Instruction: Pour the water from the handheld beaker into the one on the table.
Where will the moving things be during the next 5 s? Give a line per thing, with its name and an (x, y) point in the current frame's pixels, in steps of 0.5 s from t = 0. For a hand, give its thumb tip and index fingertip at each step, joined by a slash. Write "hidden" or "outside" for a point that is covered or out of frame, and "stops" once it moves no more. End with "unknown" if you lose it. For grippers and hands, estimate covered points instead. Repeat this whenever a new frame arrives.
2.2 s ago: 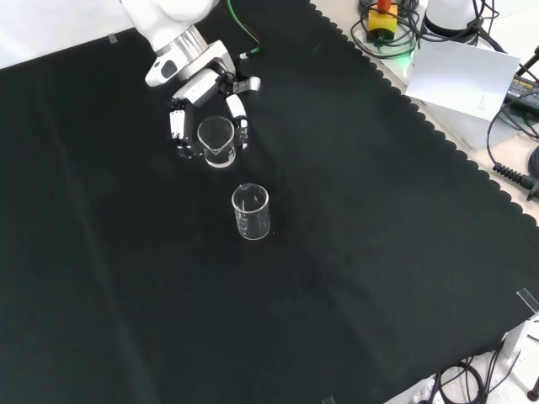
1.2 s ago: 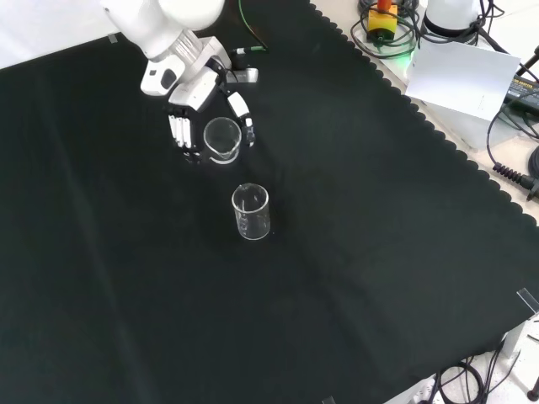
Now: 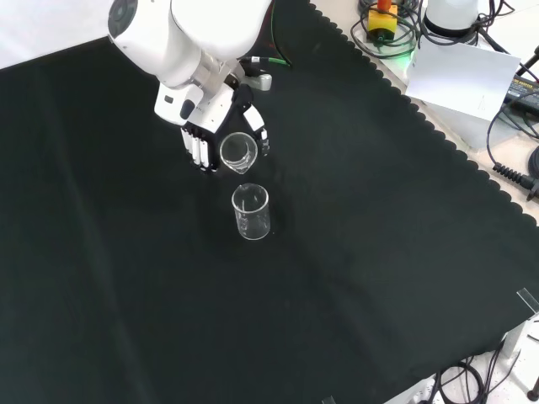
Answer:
clear glass beaker: (237, 151) (236, 153) (235, 153) (237, 153) (238, 153) (243, 158) stops
five-fingered robot hand: (265, 153)/(213, 169) (264, 153)/(213, 171) (263, 152)/(213, 172) (265, 152)/(214, 172) (267, 153)/(216, 173) (271, 157)/(220, 178) (273, 158)/(221, 180) stops

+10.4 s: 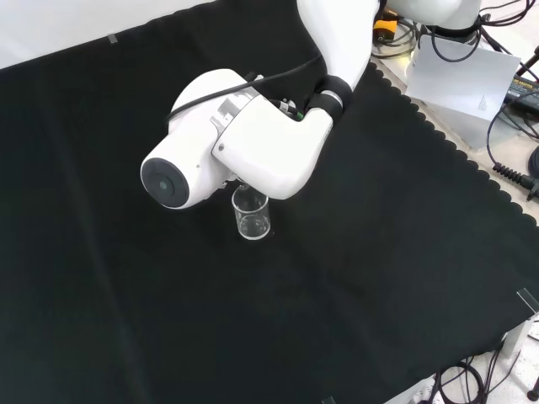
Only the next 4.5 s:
clear glass beaker: (248, 167) (248, 167) (248, 168) (248, 168) (248, 168) (247, 166) (246, 159) (243, 150) (234, 145) (228, 143)
five-fingered robot hand: (275, 161)/(227, 186) (275, 161)/(228, 187) (275, 162)/(228, 187) (275, 162)/(229, 188) (275, 162)/(229, 187) (275, 161)/(228, 185) (275, 154)/(227, 180) (273, 147)/(222, 173) (264, 143)/(212, 167) (258, 141)/(206, 164)

